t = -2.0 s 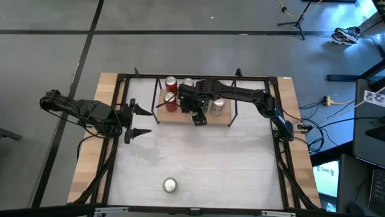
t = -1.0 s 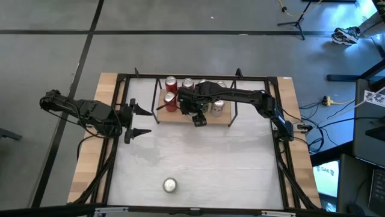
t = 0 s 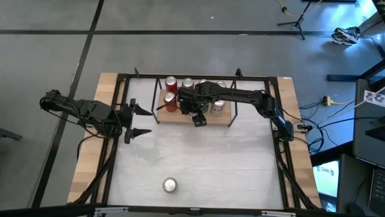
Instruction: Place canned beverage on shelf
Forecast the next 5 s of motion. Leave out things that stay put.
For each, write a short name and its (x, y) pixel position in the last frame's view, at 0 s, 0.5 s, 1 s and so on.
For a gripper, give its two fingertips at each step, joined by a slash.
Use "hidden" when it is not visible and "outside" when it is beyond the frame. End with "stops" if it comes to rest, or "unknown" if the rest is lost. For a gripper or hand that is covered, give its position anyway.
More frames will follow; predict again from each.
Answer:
robot's left gripper: (153, 115)/(152, 130) (162, 116)/(164, 131) (176, 120)/(179, 134) (187, 127)/(190, 141) (191, 126)/(195, 138) (193, 121)/(197, 133) stops

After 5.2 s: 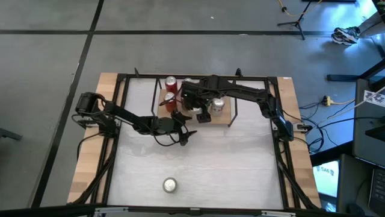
robot's left gripper: (192, 119)/(197, 131) (192, 124)/(195, 137) (184, 134)/(183, 150) (174, 158)/(169, 175) (170, 164)/(163, 181) (170, 165)/(163, 181) (169, 165)/(163, 181) (168, 163)/(162, 180) (164, 160)/(160, 176) stops
robot's right gripper: (198, 116)/(196, 100) (202, 122)/(200, 105) (202, 132)/(200, 113) (197, 146)/(197, 127) (183, 159)/(182, 139) (177, 175)/(175, 154) (176, 193)/(172, 171) (171, 196)/(168, 175) (170, 196)/(167, 176) stops

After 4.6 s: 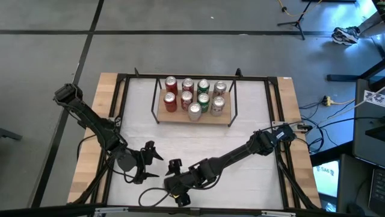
robot's left gripper: (164, 160)/(160, 176) (164, 161)/(160, 176) (164, 161)/(160, 176) (164, 161)/(160, 176) (164, 160)/(160, 175) (164, 157)/(162, 172) (163, 154)/(161, 169) (151, 141)/(150, 156) (150, 131)/(152, 146) stops
robot's right gripper: (169, 194)/(166, 175) (168, 196)/(165, 178) (167, 194)/(165, 178) (167, 191)/(165, 177) (180, 182)/(177, 169) (184, 175)/(181, 163) (179, 164)/(176, 151) (167, 157)/(169, 145) (160, 140)/(169, 130) (164, 138)/(173, 130) (163, 142)/(172, 134)

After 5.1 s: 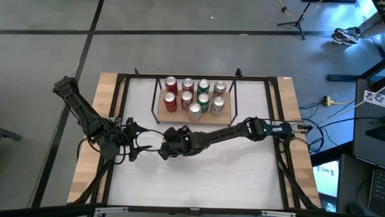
robot's right gripper: (163, 142)/(172, 134) (161, 144)/(171, 134) (160, 144)/(171, 134) (156, 145)/(166, 133) (158, 154)/(162, 138) (159, 157)/(159, 140) (163, 151)/(160, 135) (167, 149)/(161, 134) (169, 150)/(164, 135) stops

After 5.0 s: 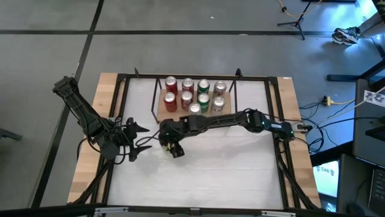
robot's right gripper: (166, 149)/(163, 137) (164, 143)/(165, 131) (162, 139)/(168, 129) (162, 134)/(171, 126) (166, 136)/(174, 127) (173, 132)/(182, 124) (174, 133)/(183, 125) (174, 134)/(183, 126) (173, 134)/(183, 126) (172, 135)/(182, 127) (170, 137)/(182, 127)

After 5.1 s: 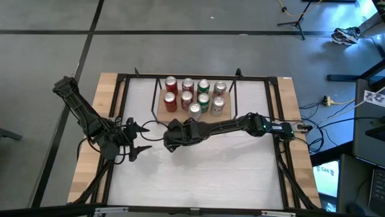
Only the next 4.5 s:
robot's right gripper: (170, 137)/(182, 127) (167, 137)/(177, 125) (172, 143)/(172, 126) (178, 139)/(169, 126) (184, 140)/(174, 128) (181, 137)/(171, 125) (181, 139)/(171, 128) stops

